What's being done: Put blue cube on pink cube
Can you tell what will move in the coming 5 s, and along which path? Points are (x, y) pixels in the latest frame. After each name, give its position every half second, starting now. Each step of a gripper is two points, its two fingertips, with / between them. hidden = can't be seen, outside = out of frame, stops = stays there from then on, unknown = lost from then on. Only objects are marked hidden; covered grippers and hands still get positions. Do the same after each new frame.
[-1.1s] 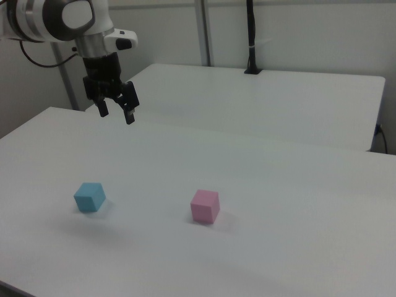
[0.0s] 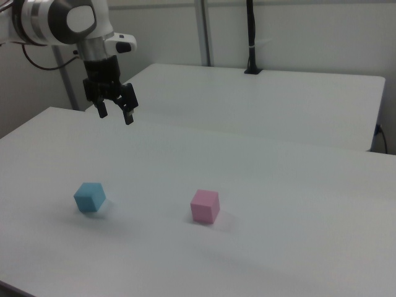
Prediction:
blue cube: (90, 197) (90, 197) (90, 197) (90, 197) (90, 195) (91, 192) (105, 178) (132, 153) (169, 157) (199, 175) (201, 180)
robot gripper: (103, 117)/(129, 124) (92, 130)/(118, 135) (80, 143)/(108, 147) (71, 156)/(99, 158) (75, 167)/(99, 170) (79, 178)/(98, 181) (95, 170)/(113, 174) (122, 144)/(140, 149) (159, 149)/(177, 154) (188, 168)/(208, 173) (189, 176)/(213, 181)

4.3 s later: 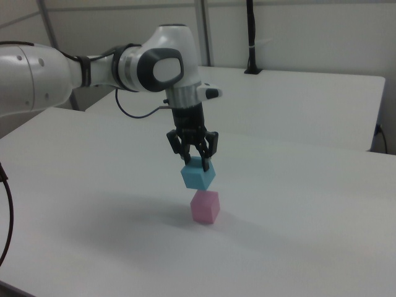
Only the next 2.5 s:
blue cube: (198, 173) (200, 178) (203, 183) (205, 187) stops
robot gripper: (188, 165)/(206, 171) (189, 173)/(211, 178) (189, 181)/(216, 186) (185, 182)/(215, 187) (157, 147)/(186, 153) (135, 121)/(164, 127)

